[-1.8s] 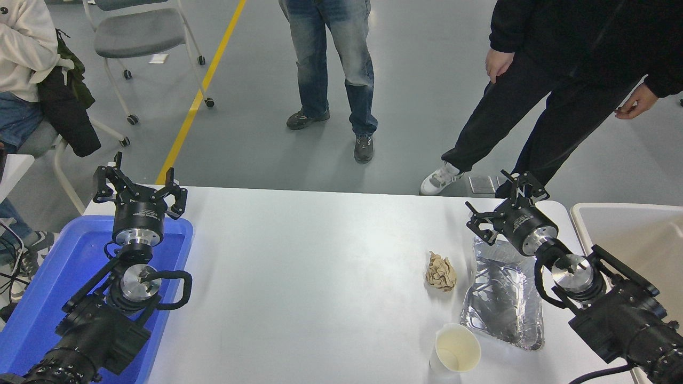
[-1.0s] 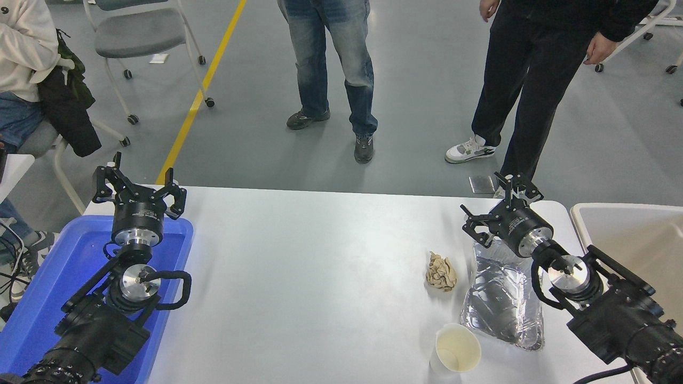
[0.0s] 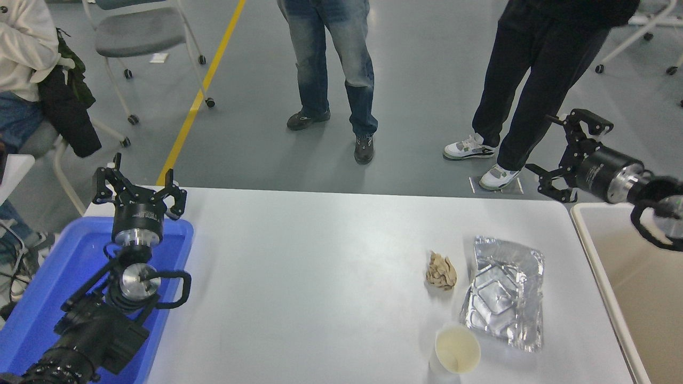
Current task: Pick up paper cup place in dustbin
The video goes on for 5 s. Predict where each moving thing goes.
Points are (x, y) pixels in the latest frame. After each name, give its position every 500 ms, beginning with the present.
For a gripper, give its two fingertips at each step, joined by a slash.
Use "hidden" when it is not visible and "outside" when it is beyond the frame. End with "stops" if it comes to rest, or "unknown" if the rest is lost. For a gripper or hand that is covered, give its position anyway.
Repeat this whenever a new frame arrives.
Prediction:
robot's right gripper: (552, 114)/(537, 161) (571, 108)/(580, 156) (503, 118)/(543, 148) (501, 152)/(557, 160) (502, 174)/(564, 169) (487, 197)/(551, 198) (506, 203)/(572, 209) (509, 205)/(576, 210) (509, 206)/(576, 210) (511, 214)/(578, 217) (525, 243)/(591, 239)

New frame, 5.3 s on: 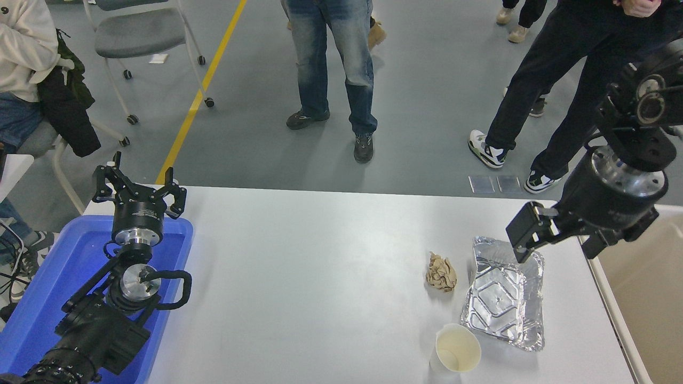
white paper cup: (455, 353) (455, 353) (455, 353) (455, 353) (455, 353) (455, 353) (455, 355) (469, 318) (497, 259) (519, 213) (531, 165)
robot's right gripper: (522, 260)/(585, 257) (499, 293)/(556, 294) (469, 333)/(520, 335) (455, 354)/(503, 354) (451, 353)/(496, 354) (470, 356)/(474, 356) (473, 357)/(473, 357) (487, 323)/(487, 323) (523, 254)/(523, 254) (544, 213)/(544, 213) (557, 154)/(557, 154)

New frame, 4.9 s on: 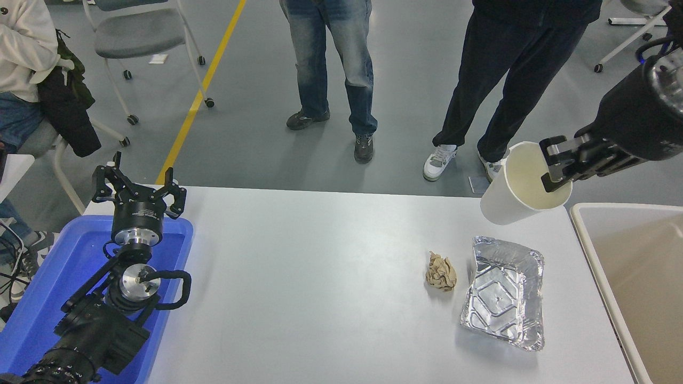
white paper cup: (525, 183) (565, 65) hidden hidden hidden (672, 302) hidden hidden hidden hidden hidden
robot's right gripper: (554, 174)/(554, 174) (619, 58)/(619, 58) outside outside outside outside outside outside (648, 137)/(653, 182) (580, 111)/(608, 148) (505, 119)/(553, 134)

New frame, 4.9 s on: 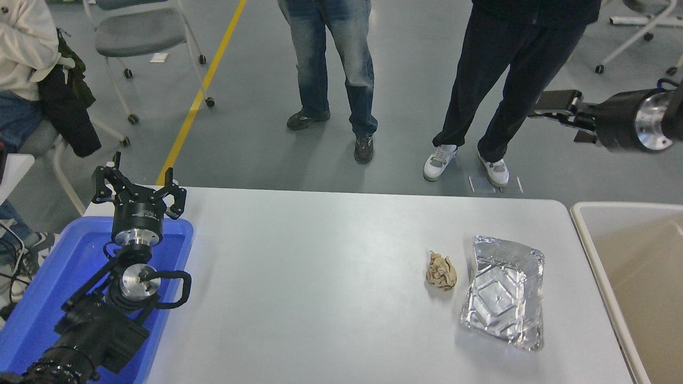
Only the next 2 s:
robot's right gripper: (519, 115)/(564, 134) (469, 182)/(524, 177) (478, 232)/(537, 221) (483, 225)/(546, 233) (491, 226)/(554, 233)

